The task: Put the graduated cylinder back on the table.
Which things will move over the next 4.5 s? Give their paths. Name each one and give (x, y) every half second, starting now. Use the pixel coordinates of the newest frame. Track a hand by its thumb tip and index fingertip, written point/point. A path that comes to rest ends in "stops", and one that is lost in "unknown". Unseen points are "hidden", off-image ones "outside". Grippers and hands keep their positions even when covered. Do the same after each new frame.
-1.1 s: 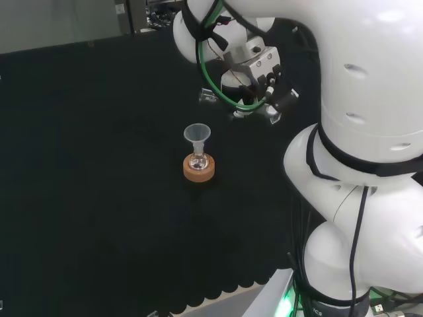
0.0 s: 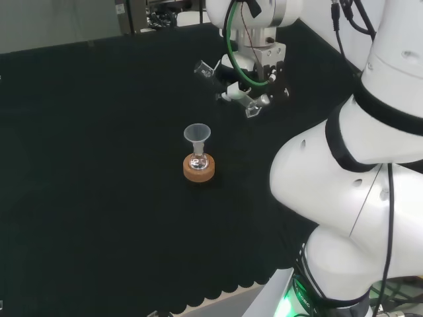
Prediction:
clear glass graduated cylinder: (227, 89) (215, 87) (209, 85) (203, 84) (198, 84) stops
five-fingered robot hand: (217, 97)/(210, 81) (206, 92)/(200, 75) (199, 89)/(196, 71) (193, 87)/(193, 71) (189, 86)/(189, 72) (187, 87)/(187, 75) (189, 89)/(187, 76) (192, 90)/(187, 73) (197, 84)/(194, 59) (211, 69)/(209, 36)

